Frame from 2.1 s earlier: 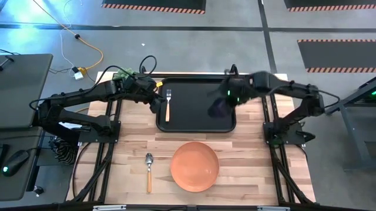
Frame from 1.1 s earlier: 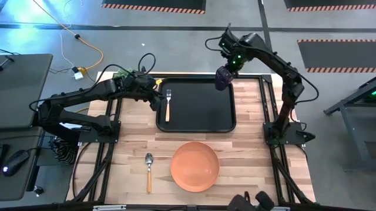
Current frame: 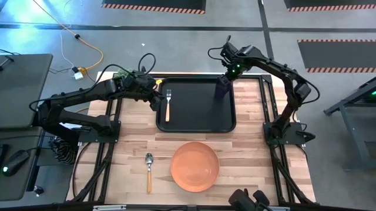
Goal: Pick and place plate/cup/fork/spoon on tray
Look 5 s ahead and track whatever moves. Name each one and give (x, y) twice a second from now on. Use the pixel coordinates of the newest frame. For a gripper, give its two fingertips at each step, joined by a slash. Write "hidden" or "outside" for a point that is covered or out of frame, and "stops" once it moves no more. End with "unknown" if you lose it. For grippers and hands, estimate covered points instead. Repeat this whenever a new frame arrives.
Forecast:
robot's left gripper: (162, 94)/(164, 97) (162, 94)/(164, 97) (162, 94)/(164, 97) (162, 94)/(164, 97) (162, 94)/(164, 97) (162, 94)/(164, 97) (162, 95)/(164, 98) (154, 104)/(157, 106) (150, 116)/(153, 118) (147, 131)/(151, 132) (144, 151)/(147, 151)
robot's right gripper: (229, 80)/(229, 80) (229, 81)/(229, 81) (228, 81)/(229, 81) (227, 81)/(228, 81) (227, 81)/(228, 80) (228, 74)/(230, 73) (228, 71)/(231, 69) (220, 88)/(222, 86) (215, 103)/(217, 101) (215, 108)/(217, 105) (215, 108)/(217, 105)

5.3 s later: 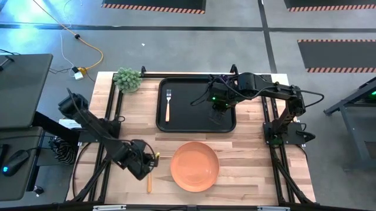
spoon with orange handle: (149, 173) hidden hidden hidden hidden hidden hidden (170, 108) stops
robot's left gripper: (146, 160)/(150, 161) (148, 172)/(152, 173) (147, 173)/(151, 173) (148, 175)/(152, 175) (149, 175)/(151, 175) (157, 165)/(158, 165) (167, 138)/(168, 138) (170, 114)/(171, 114) (174, 106)/(175, 106) stops

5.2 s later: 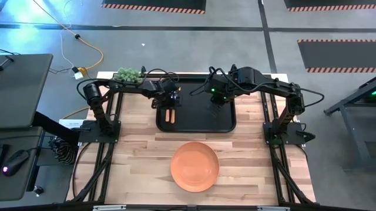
robot's left gripper: (173, 109)/(174, 109) (173, 108)/(174, 108) (172, 107)/(174, 107) (172, 107)/(174, 107) (172, 109)/(175, 110) (173, 111)/(175, 111) (174, 112)/(176, 112) (174, 108)/(177, 108) (181, 109)/(184, 109) (178, 111)/(180, 111) (178, 113)/(180, 113)

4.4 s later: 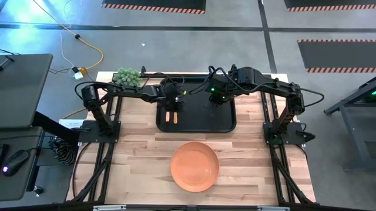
robot's left gripper: (179, 111)/(181, 111) (178, 113)/(180, 113) (177, 113)/(179, 113) (176, 113)/(178, 114) (176, 113)/(178, 114) (177, 113)/(179, 113) (178, 110)/(180, 111) (172, 101)/(173, 103) (161, 96)/(162, 98) stops
robot's right gripper: (212, 101)/(214, 98) (212, 101)/(214, 98) (211, 101)/(213, 98) (211, 101)/(213, 98) (211, 101)/(213, 98) (211, 101)/(213, 98) (211, 102)/(213, 100) (213, 113)/(216, 109) (217, 135)/(222, 131) (216, 154)/(221, 150) (211, 141)/(216, 138)

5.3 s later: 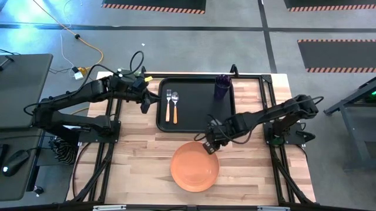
orange plate: (195, 166) (195, 166) (195, 166) (196, 167) (192, 162) (187, 155) (182, 148) (188, 131) (194, 114) (195, 112) (196, 110)
robot's right gripper: (211, 146)/(216, 143) (212, 151)/(217, 148) (212, 153)/(216, 150) (213, 154)/(214, 153) (211, 155)/(212, 155) (204, 150)/(204, 150) (201, 135)/(201, 135) (209, 114)/(209, 114) (216, 118)/(216, 118) stops

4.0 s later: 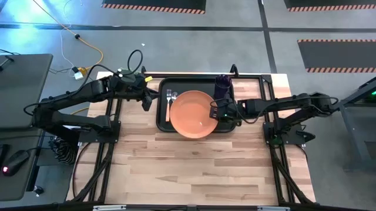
orange plate: (194, 114) (195, 112) (196, 110) (197, 108) stops
robot's left gripper: (158, 93)/(159, 95) (158, 93)/(159, 95) (158, 93)/(159, 95) (158, 93)/(159, 95) (157, 94)/(158, 96) (157, 94)/(158, 96) (157, 94)/(158, 96) (157, 94)/(158, 96) (158, 91)/(159, 93) (157, 84)/(159, 86) (156, 81)/(157, 83)
robot's right gripper: (216, 118)/(216, 118) (216, 117)/(216, 117) (216, 116)/(216, 116) (216, 115)/(216, 115) (217, 114)/(217, 114) (217, 114)/(218, 115) (219, 114)/(220, 115) (218, 112)/(219, 113) (212, 94)/(214, 95) (222, 68)/(224, 67) (226, 66)/(229, 64)

